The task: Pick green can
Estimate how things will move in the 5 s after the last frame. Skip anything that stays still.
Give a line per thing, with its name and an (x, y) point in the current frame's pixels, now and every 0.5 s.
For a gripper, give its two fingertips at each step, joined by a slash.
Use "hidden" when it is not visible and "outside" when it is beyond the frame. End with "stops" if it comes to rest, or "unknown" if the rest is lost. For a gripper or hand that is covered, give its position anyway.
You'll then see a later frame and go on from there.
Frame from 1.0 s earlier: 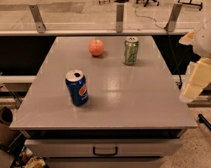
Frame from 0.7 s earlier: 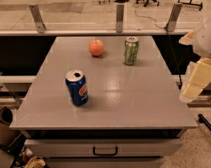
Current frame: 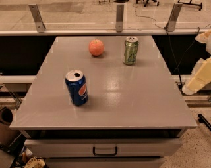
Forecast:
robot gripper: (185, 91)/(196, 38) (185, 83)/(208, 35) (176, 74)/(201, 34) (167, 66)/(190, 34) (163, 61)/(185, 32) (157, 58)/(177, 32) (147, 59)/(165, 35) (138, 60)/(154, 37) (130, 59)/(145, 38) (125, 58)/(139, 40) (124, 55)/(134, 42)

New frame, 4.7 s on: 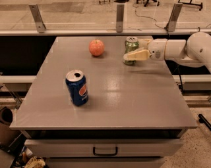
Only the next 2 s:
robot gripper: (125, 57)/(137, 41) (124, 54)/(133, 42) (123, 53)/(130, 43) (122, 52)/(129, 43) (121, 51)/(129, 41)

